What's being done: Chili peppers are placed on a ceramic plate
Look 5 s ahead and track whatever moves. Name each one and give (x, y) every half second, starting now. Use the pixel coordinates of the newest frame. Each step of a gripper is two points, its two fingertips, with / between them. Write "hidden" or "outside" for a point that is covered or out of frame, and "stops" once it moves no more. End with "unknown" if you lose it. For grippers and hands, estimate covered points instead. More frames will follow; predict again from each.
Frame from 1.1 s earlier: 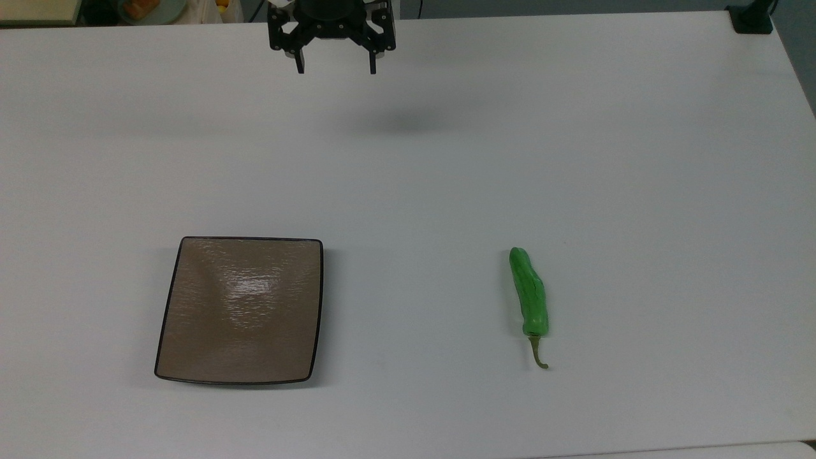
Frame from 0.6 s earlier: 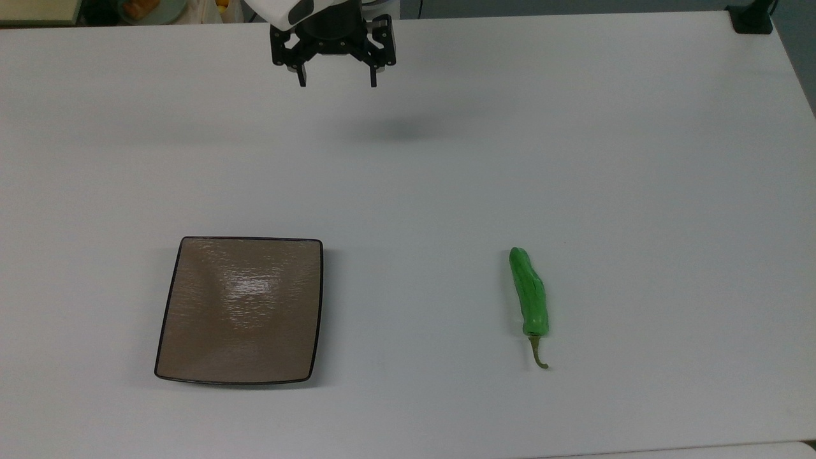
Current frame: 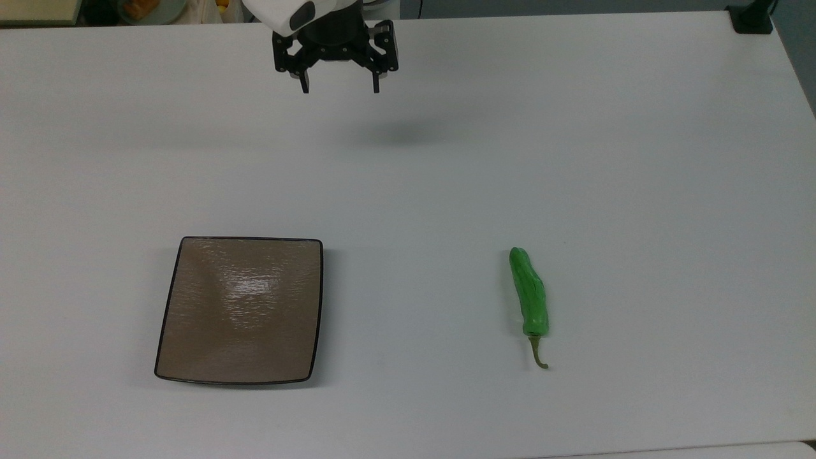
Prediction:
green chili pepper: (532, 300) (532, 300) (532, 300) (532, 300) (532, 300) (532, 300) (532, 300) (535, 300) (535, 301) (492, 277) (403, 254)
gripper: (311, 91)/(375, 91) (357, 138)/(420, 136) (418, 195)/(484, 196) (474, 243)/(541, 243) (500, 286)/(565, 284) (510, 296)/(571, 293) (510, 300)/(565, 297) (527, 304)/(551, 303) (525, 306)/(551, 305) (481, 280)/(507, 278) (390, 254)/(418, 254)

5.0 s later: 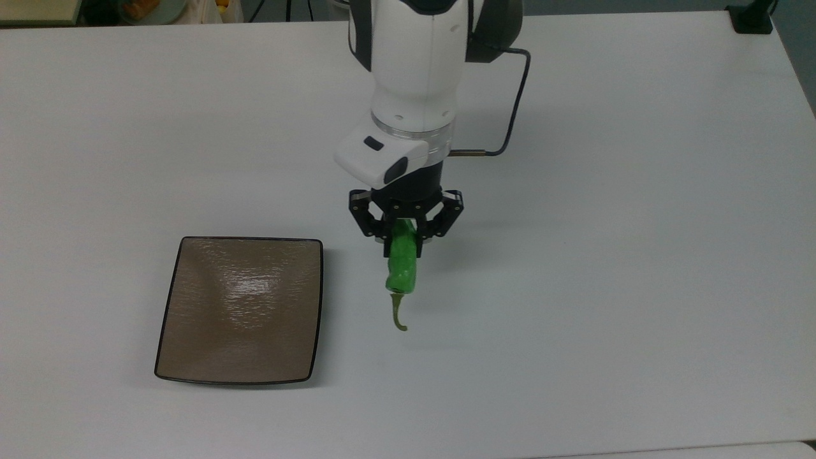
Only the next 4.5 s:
green chili pepper: (403, 254) (324, 252) (274, 260) (260, 286) (264, 307) stops
gripper: (391, 254)/(418, 254) (298, 248)/(326, 250) (256, 259)/(286, 262) (237, 276)/(270, 280) (220, 275)/(292, 282) (231, 256)/(302, 263) (274, 185)/(341, 188) (297, 123)/(363, 120) (293, 71)/(359, 66) (287, 68)/(354, 64)

